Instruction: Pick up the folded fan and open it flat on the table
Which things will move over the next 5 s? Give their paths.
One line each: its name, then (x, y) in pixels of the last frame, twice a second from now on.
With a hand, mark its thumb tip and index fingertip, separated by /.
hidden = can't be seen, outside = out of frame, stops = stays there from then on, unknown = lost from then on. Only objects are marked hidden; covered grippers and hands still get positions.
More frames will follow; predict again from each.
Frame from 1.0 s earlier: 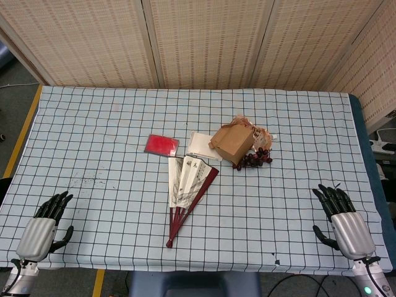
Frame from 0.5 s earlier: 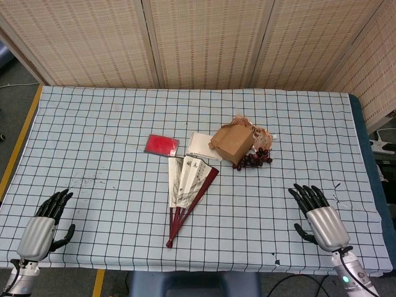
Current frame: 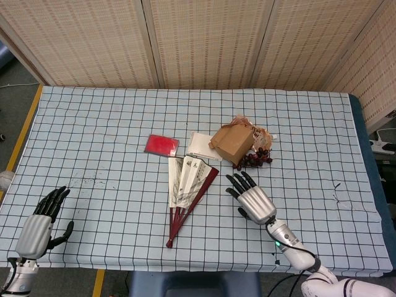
paper folding fan with red ribs: (186, 190) (187, 191) (187, 193) (186, 196) (176, 179) (163, 174) (153, 173) (149, 175) (144, 174) (144, 169) (154, 162)
left robot hand: (72, 222)/(69, 190) (68, 220)/(65, 189) (66, 220)/(64, 188) (67, 220)/(64, 189) (75, 224)/(79, 201) (111, 212)/(105, 188) (122, 189)/(114, 174) (131, 184)/(129, 166) (130, 178)/(124, 165) (123, 176)/(124, 161) (113, 172)/(114, 157)
right robot hand: (239, 209)/(226, 189) (216, 204)/(206, 187) (204, 204)/(196, 188) (198, 204)/(192, 187) (194, 191)/(194, 179) (179, 184)/(180, 175) (169, 183)/(171, 175) (166, 184)/(167, 176) (165, 181)/(167, 175) (167, 175)/(168, 168) (177, 168)/(178, 160)

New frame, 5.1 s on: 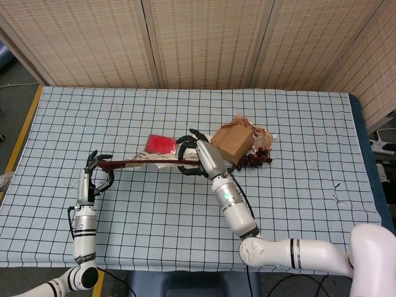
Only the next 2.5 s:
paper folding fan with red ribs: (156, 161) (158, 158) (159, 173) (170, 185) (185, 191) (195, 198)
left robot hand: (111, 171)/(113, 157) (101, 169)/(103, 153) (99, 174)/(101, 159) (104, 186)/(105, 166) (108, 195)/(100, 168) (105, 202)/(98, 173)
right robot hand: (179, 166)/(180, 159) (192, 173)/(192, 164) (202, 190)/(201, 181) (217, 212)/(215, 203) (233, 225)/(226, 212) (256, 238)/(236, 207)

